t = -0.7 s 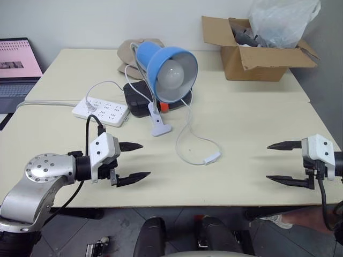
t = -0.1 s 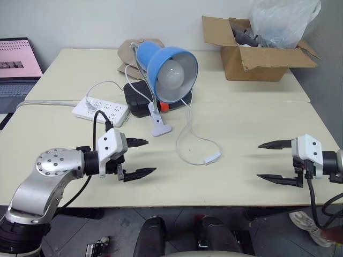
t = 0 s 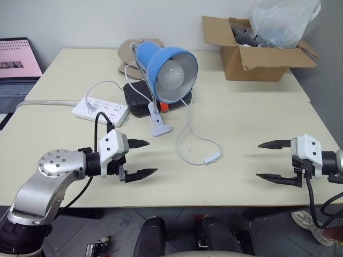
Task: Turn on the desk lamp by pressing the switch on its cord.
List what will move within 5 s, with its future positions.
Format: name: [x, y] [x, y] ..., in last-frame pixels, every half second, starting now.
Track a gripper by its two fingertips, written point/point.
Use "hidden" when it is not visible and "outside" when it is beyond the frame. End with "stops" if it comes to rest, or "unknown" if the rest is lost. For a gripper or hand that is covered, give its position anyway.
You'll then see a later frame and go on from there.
white inline cord switch: [213, 158] [213, 158] [213, 158] [213, 158] [210, 158] [199, 153] [187, 147] [188, 149] [189, 150] stops
left gripper: [150, 143]/[158, 169] [176, 146]/[184, 170] [196, 148]/[205, 171] [204, 152]/[210, 168] [204, 156]/[207, 163] [192, 153]/[194, 158] [179, 146]/[181, 152] [180, 148]/[182, 154] [181, 149]/[183, 155] [181, 148]/[183, 155] [184, 147]/[186, 153]
right gripper: [257, 146]/[256, 174] [255, 147]/[252, 175] [254, 148]/[250, 175] [254, 148]/[248, 175] [249, 145]/[243, 173] [224, 138]/[218, 165] [195, 136]/[190, 158] [192, 140]/[190, 157] [190, 144]/[189, 156] [191, 148]/[190, 156] [195, 139]/[194, 157]

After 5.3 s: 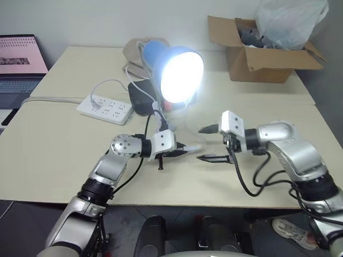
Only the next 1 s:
left gripper: [186, 146]/[188, 152] [188, 140]/[190, 150] [170, 130]/[176, 152]
right gripper: [198, 132]/[196, 157] [219, 142]/[214, 168] [229, 138]/[222, 162]

